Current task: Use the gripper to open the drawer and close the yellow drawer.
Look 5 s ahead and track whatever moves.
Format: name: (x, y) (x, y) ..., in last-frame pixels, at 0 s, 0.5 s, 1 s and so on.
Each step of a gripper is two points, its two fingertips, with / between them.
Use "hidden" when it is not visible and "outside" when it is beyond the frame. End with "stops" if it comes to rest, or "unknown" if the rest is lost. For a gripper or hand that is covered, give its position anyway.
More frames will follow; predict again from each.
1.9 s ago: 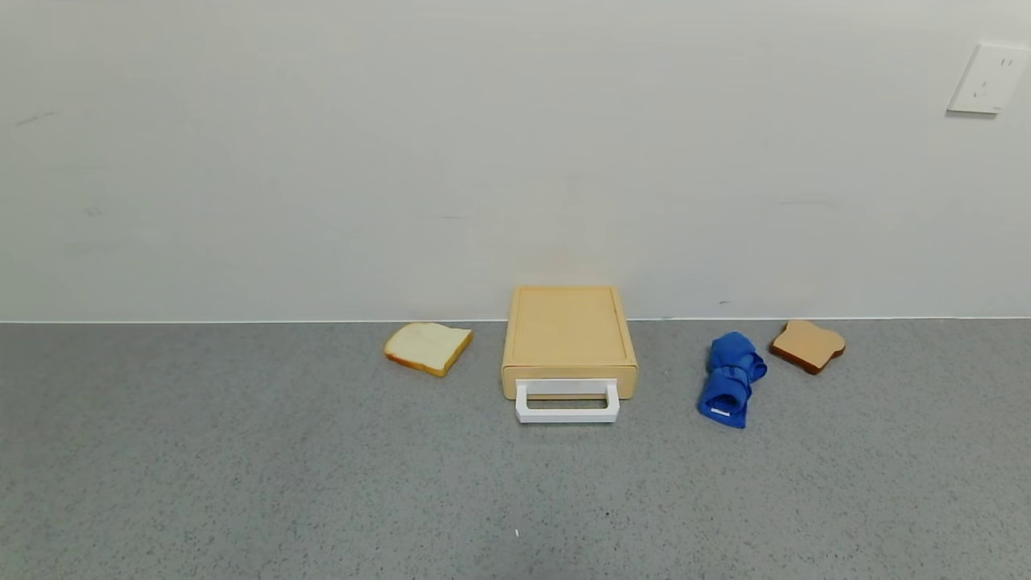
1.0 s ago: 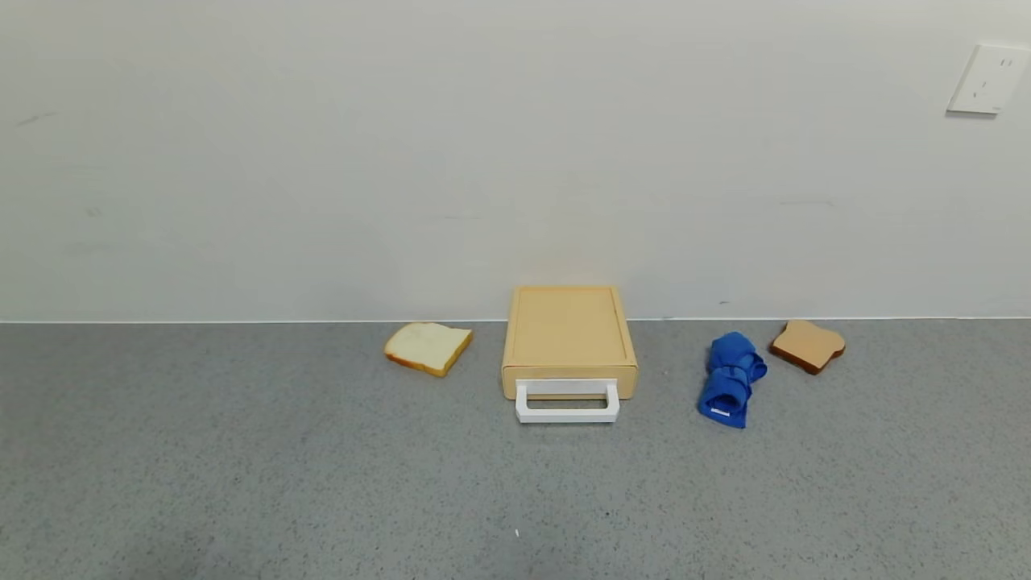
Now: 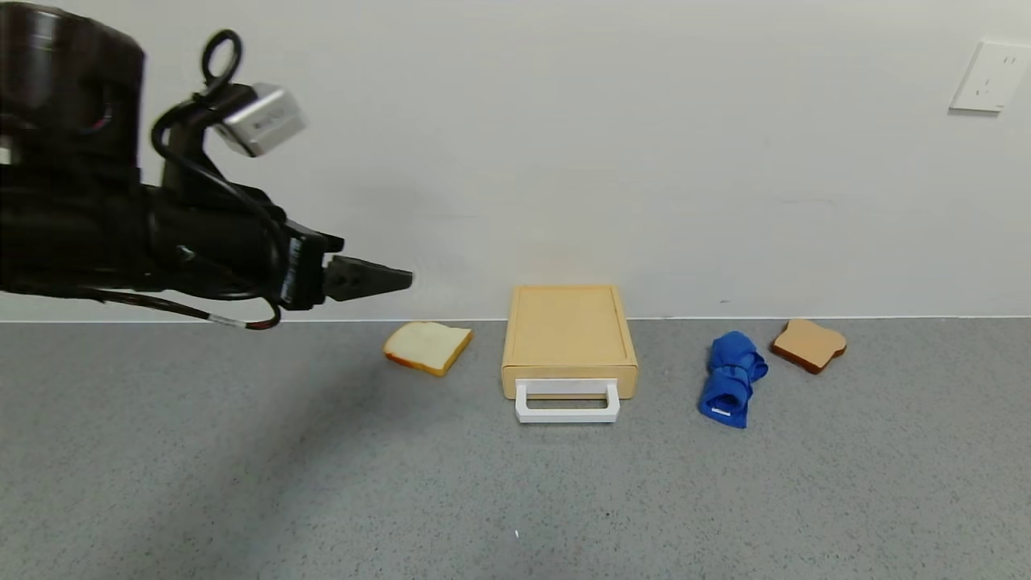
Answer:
robot's left gripper: (346, 251)/(411, 282) (471, 324)/(519, 371) (538, 375)/(581, 429) (579, 407)/(616, 466) (591, 405)/(627, 461) (594, 406)/(625, 464) (597, 404)/(626, 463) (595, 410)/(623, 468) (596, 417)/(625, 476) (597, 424)/(627, 482) (599, 445)/(631, 507)

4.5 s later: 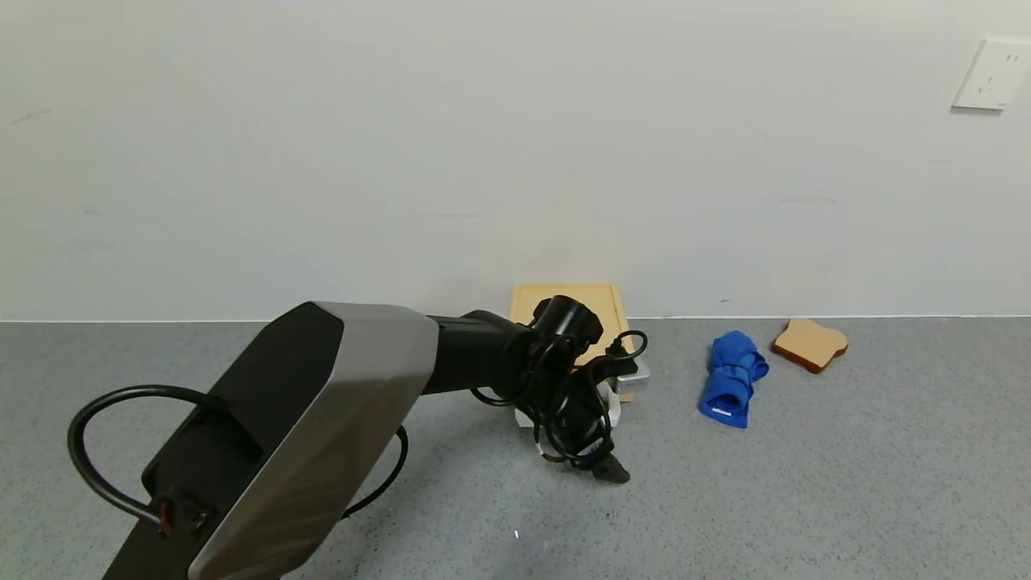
yellow drawer with white handle: (569, 358) (569, 371) (570, 384) (570, 398) (571, 411) (572, 425) (572, 438) (572, 446) stops
robot's left gripper: (597, 423)/(627, 481) (599, 443)/(631, 505) (601, 463)/(636, 529) (606, 480)/(643, 552) (607, 497)/(644, 576) (606, 515)/outside (606, 530)/outside (606, 540)/outside (608, 532)/outside (612, 488)/(675, 575) (534, 364)/(599, 420)

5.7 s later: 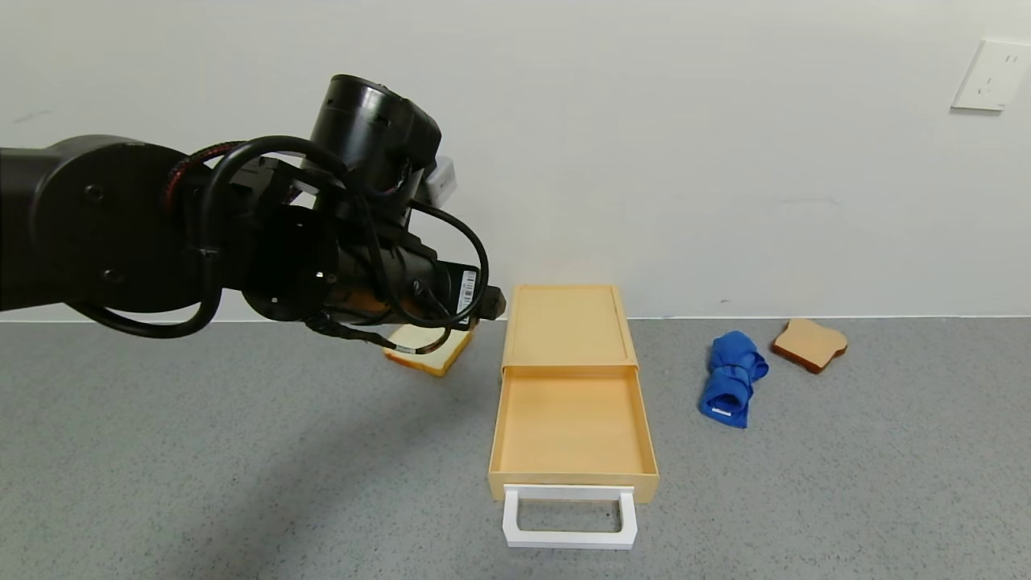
robot's left gripper: (417, 294)/(504, 311) (406, 290)/(495, 299) (406, 307)/(495, 315) (444, 372)/(537, 377) (509, 437)/(605, 450) (535, 491)/(633, 507) (558, 511)/(651, 519) (566, 512)/(654, 516) (565, 513)/(651, 516) (567, 508)/(651, 510) (565, 493)/(646, 497)

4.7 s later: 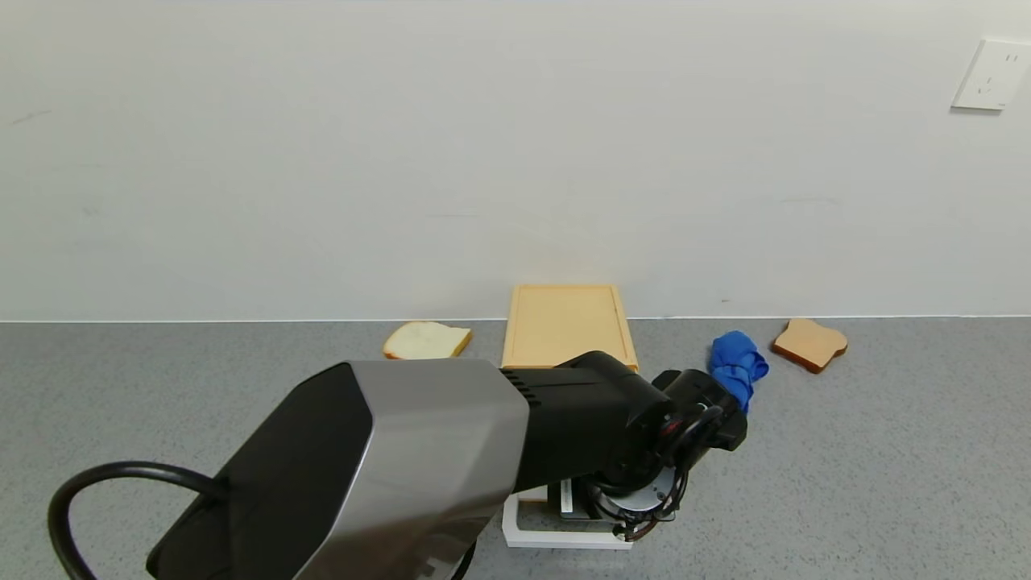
yellow drawer with white handle: (572, 449) (572, 436) (571, 420) (571, 402) (570, 386) (570, 373) (569, 362) stops
robot's left gripper: (565, 503)/(647, 505) (563, 486)/(644, 492) (569, 467)/(648, 473) (565, 447)/(640, 455) (568, 429)/(641, 438) (571, 411)/(641, 423) (571, 400)/(638, 414) (570, 393)/(635, 408) (569, 392)/(634, 408) (565, 373)/(634, 391) (516, 283)/(597, 297)

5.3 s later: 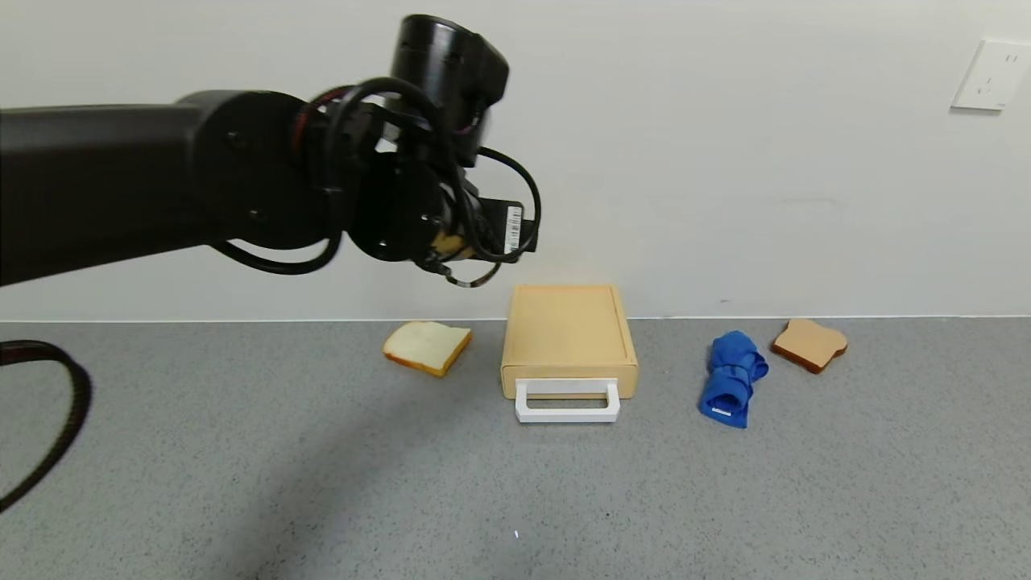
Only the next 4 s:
robot's left gripper: (451, 236)/(539, 246) (354, 244)/(446, 255) (250, 273)/(350, 292) (57, 354)/(178, 394) outside outside outside outside outside

